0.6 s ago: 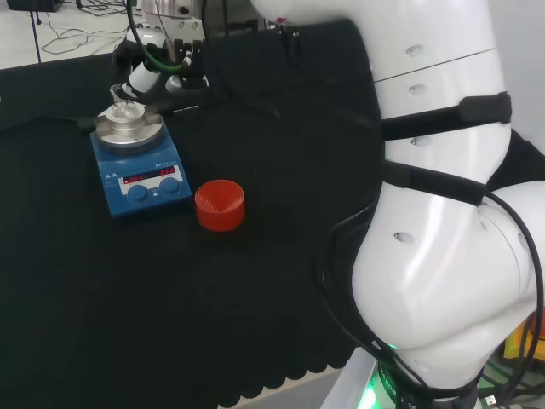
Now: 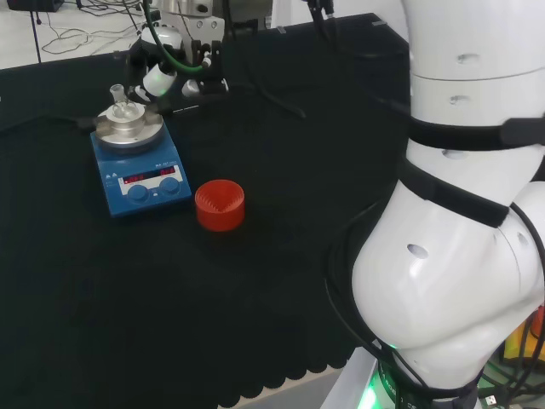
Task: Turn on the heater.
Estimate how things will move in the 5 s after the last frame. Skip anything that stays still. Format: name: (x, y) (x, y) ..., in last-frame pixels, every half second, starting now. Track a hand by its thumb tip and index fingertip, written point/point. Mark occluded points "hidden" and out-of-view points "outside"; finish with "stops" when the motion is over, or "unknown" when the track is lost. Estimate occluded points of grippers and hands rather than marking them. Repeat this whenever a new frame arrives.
five-fingered robot hand: (135, 95)/(131, 83) (143, 123)/(138, 106) (151, 152)/(145, 129) (158, 178)/(150, 154) (159, 188)/(141, 171) (153, 195)/(131, 180) (154, 200)/(131, 184) (160, 200)/(136, 185) stops

